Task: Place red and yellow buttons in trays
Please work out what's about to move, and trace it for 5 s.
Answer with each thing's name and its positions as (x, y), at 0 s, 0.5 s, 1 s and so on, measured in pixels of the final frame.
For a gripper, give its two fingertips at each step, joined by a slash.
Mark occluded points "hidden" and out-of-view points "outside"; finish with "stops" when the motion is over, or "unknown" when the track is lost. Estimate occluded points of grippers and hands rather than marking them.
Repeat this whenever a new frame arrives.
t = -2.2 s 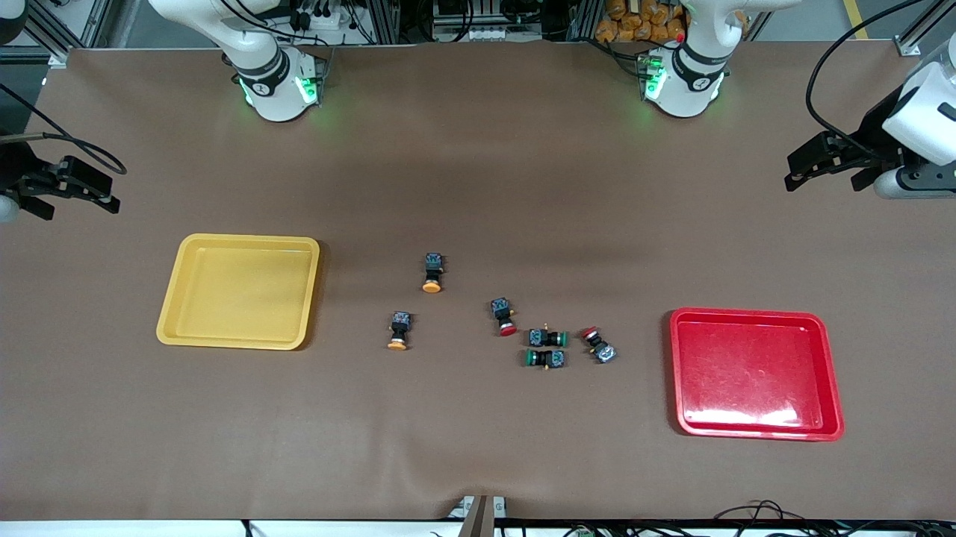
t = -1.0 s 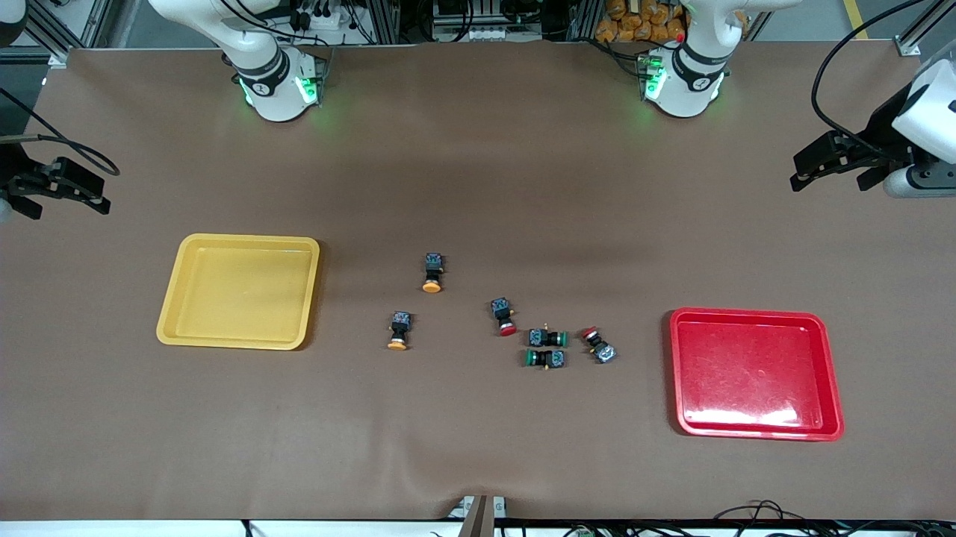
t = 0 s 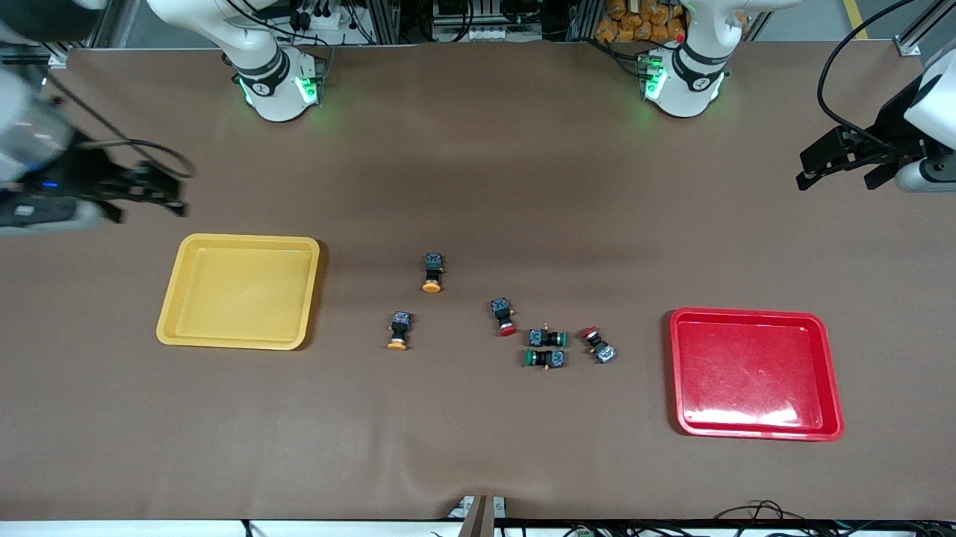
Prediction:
yellow button cap: (432, 277) (432, 277) (432, 277) hidden hidden hidden hidden (388, 268) (300, 254) (277, 273) (254, 284)
robot's left gripper: (801, 186)/(864, 185) (800, 193)/(862, 192) (800, 193)/(862, 192) (787, 197)/(848, 197) (758, 209)/(817, 209) (705, 247)/(759, 244) (649, 299)/(695, 289) (617, 340)/(656, 322) (610, 355)/(643, 333) (593, 361)/(622, 336) (587, 363)/(616, 338)
robot's right gripper: (131, 218)/(188, 212) (274, 212)/(330, 206) (359, 243)/(407, 238) (395, 270)/(436, 266) (413, 277)/(451, 274) (413, 279)/(450, 276) (429, 278)/(442, 278) (388, 259)/(403, 259) (299, 246)/(316, 246) (282, 264)/(297, 263) (246, 282)/(259, 279)

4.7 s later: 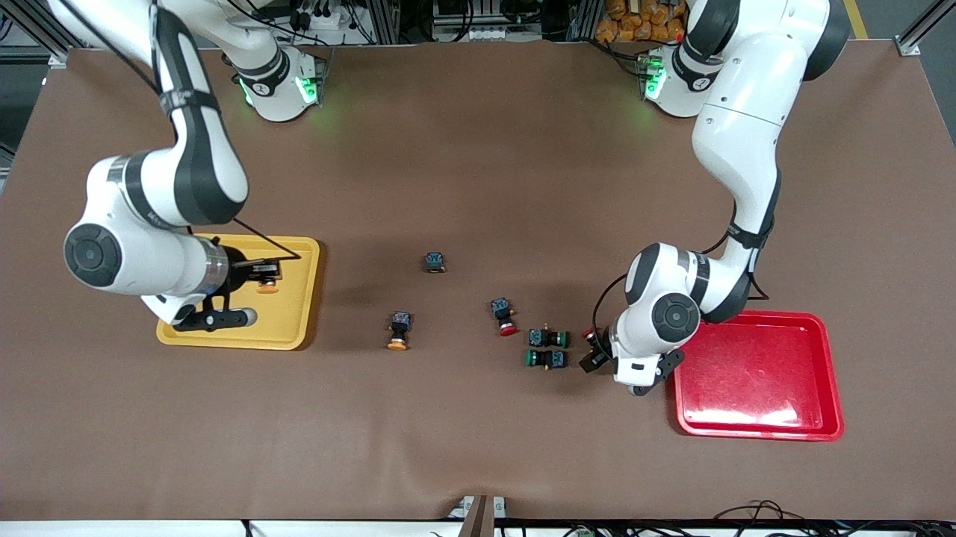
yellow button cap: (267, 280) (245, 286) (255, 283) (260, 282) (260, 282) hidden hidden (260, 282) stops
yellow push button: (399, 330) (399, 330) (399, 330) (399, 330) (399, 330) (399, 330) (399, 330) (398, 330) (396, 331) (394, 332) (358, 327)
red button, silver block: (599, 345) (599, 345) (605, 349) (632, 349) (713, 346) (771, 354) (776, 362) (765, 362) stops
robot's left gripper: (587, 361)/(616, 336) (586, 362)/(612, 339) (593, 360)/(607, 349) (620, 364)/(637, 356) (706, 358)/(727, 355) (763, 360)/(784, 362) (766, 369)/(785, 372) (752, 368)/(776, 371) (733, 366)/(776, 372) (674, 339)/(719, 337) (565, 318)/(607, 305)
robot's right gripper: (263, 275)/(278, 274) (242, 284)/(255, 281) (252, 281)/(264, 279) (244, 281)/(274, 276) (181, 263)/(227, 253) (283, 279)/(332, 276) (344, 337)/(386, 340) (367, 335)/(406, 338) (378, 331)/(412, 334) (392, 333)/(409, 334) (348, 320)/(368, 322)

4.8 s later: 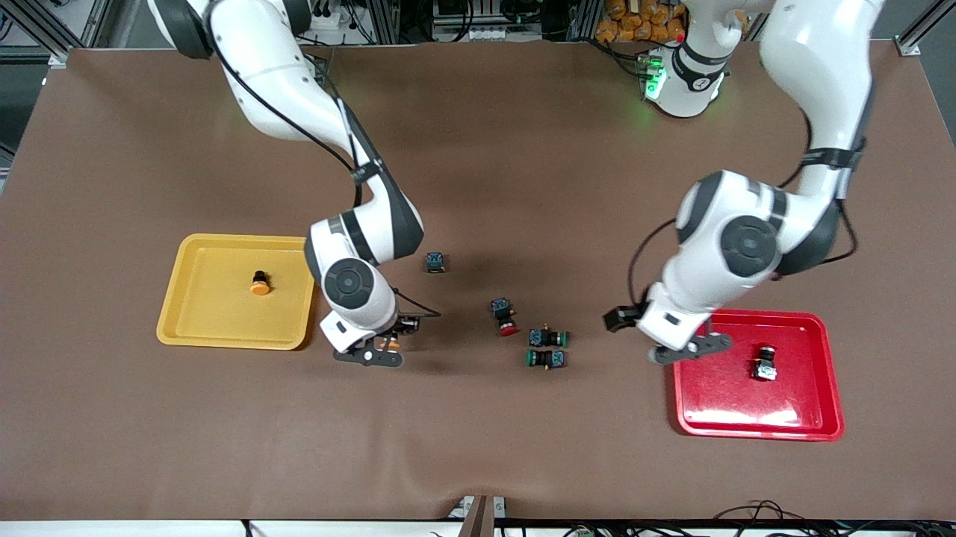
yellow push button: (393, 333) (309, 318) (224, 303) (188, 295) (212, 294) stops
red button, blue block: (503, 316) hidden hidden hidden hidden hidden hidden (676, 349) (738, 361) (722, 367) (717, 367)
robot's left gripper: (610, 327)/(654, 318) (522, 318)/(562, 302) (483, 314)/(520, 299) (484, 316)/(520, 303) (490, 317)/(514, 309) (503, 325)/(521, 320) (572, 330)/(594, 326) (683, 341)/(706, 343) (726, 354)/(748, 359) (715, 366)/(735, 372) (704, 363)/(732, 371)
robot's right gripper: (380, 327)/(398, 329) (256, 292)/(278, 295) (163, 298)/(184, 298) (186, 296)/(204, 294) (206, 295)/(225, 293) (176, 293)/(216, 289) (105, 263)/(154, 256) (78, 240)/(132, 231) (71, 241)/(126, 233) (57, 240)/(113, 233) (63, 239)/(117, 233)

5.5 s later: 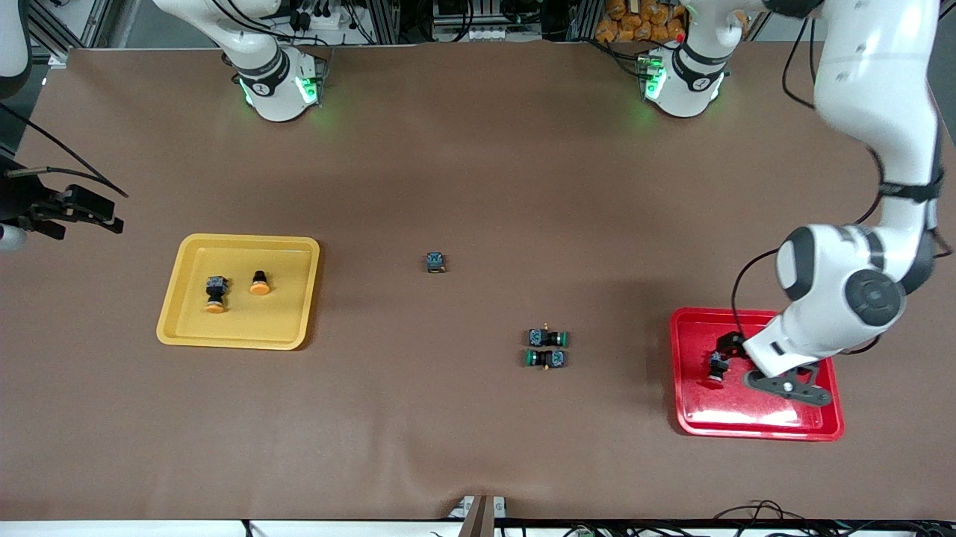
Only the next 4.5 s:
robot's left gripper: (725, 358)/(772, 370) (789, 281)/(849, 292) (805, 195)/(872, 203) (801, 189)/(867, 195) (783, 230)/(847, 237) (805, 226)/(871, 232) (811, 219)/(875, 220) (808, 203)/(870, 202) (794, 201)/(856, 202) (795, 203)/(857, 201)
robot's right gripper: (66, 234)/(120, 228) (69, 227)/(123, 222) (62, 217)/(116, 213) (55, 203)/(108, 199) (49, 194)/(104, 190) (42, 234)/(99, 230) (53, 231)/(109, 227) (62, 232)/(119, 228) (72, 236)/(131, 232) (54, 238)/(118, 235)

